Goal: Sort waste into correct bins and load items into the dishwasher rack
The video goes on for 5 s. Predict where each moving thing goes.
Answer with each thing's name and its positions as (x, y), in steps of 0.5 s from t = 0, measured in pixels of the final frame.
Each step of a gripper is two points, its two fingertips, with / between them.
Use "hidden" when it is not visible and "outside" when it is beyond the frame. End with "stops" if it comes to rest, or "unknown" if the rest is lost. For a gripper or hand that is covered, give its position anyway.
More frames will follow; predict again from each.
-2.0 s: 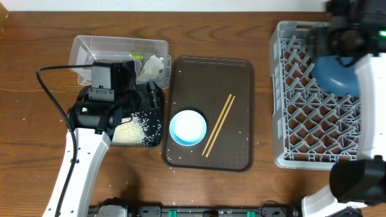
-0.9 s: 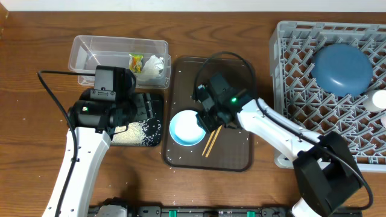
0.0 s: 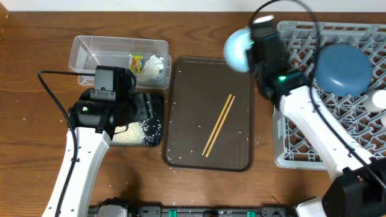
small light blue bowl: (241, 51) (345, 28) (324, 39) (304, 50) hidden (294, 53) hidden hidden (294, 53) stops
robot's left gripper: (132, 108)/(154, 104) (132, 108)/(154, 104) (132, 108)/(154, 104) (132, 108)/(154, 104) (132, 107)/(154, 103) (134, 95)/(156, 92) (164, 111)/(185, 114) (133, 114)/(156, 111) (122, 113)/(144, 108) stops
robot's right gripper: (275, 40)/(275, 40) (355, 33)/(355, 33) (328, 43)/(328, 43) (311, 56)/(312, 56) (285, 56)/(300, 53) (294, 60)/(317, 60) (270, 77)/(286, 76) (223, 110)/(233, 108) (224, 125)/(232, 125) (223, 122)/(230, 123) (220, 120)/(228, 121)

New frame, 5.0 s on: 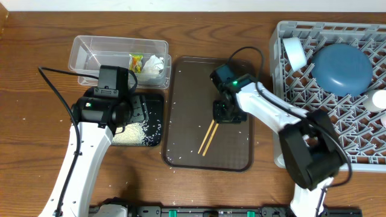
wooden chopstick: (218, 125) (226, 130) (248, 115) (281, 102) (290, 108) (287, 116) stops
wooden chopstick: (212, 123) (212, 123) (200, 119) (200, 119) (200, 119) (200, 119) (200, 119) (205, 117) (231, 106) (282, 91) (290, 104)
robot's right gripper: (220, 120)/(228, 121) (227, 122)/(228, 122) (249, 107)/(249, 107) (289, 85)/(289, 85) (287, 93)/(297, 93) (246, 75)/(256, 72) (195, 113)/(204, 104) (204, 115)/(204, 115) (229, 92)/(229, 92) (287, 82)/(287, 82) (286, 95)/(293, 94)

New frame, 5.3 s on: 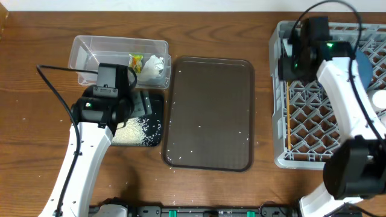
robot's left gripper: (122, 105)/(148, 100) (121, 120)/(149, 116) (100, 125)/(134, 122) (97, 127)/(132, 125) stops
robot's right gripper: (280, 72)/(298, 72) (292, 78)/(314, 81) (303, 81)/(337, 86) (299, 106)/(333, 112) (299, 107)/(334, 113) (299, 107)/(334, 113) (300, 107)/(335, 113) (292, 111)/(328, 111) (280, 124)/(312, 124) stops

